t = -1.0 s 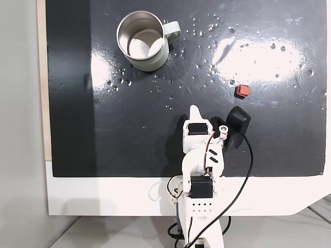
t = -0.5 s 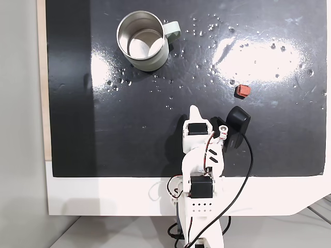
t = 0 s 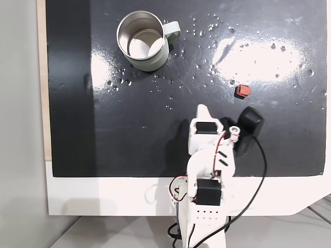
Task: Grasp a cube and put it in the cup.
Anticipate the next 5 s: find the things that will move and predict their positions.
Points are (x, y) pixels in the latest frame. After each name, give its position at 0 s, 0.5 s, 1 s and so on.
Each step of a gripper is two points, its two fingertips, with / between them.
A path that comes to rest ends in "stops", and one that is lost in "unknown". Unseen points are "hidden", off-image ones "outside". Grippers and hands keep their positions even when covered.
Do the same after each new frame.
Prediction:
white robot gripper: (201, 105)/(202, 107) (247, 91)/(245, 97) (259, 75)/(254, 92) (257, 74)/(250, 99) (252, 77)/(248, 99) (247, 82)/(245, 98) (248, 89)/(246, 99) (256, 78)/(254, 88) (228, 54)/(227, 64) (174, 37)/(176, 47) (144, 29)/(148, 42)

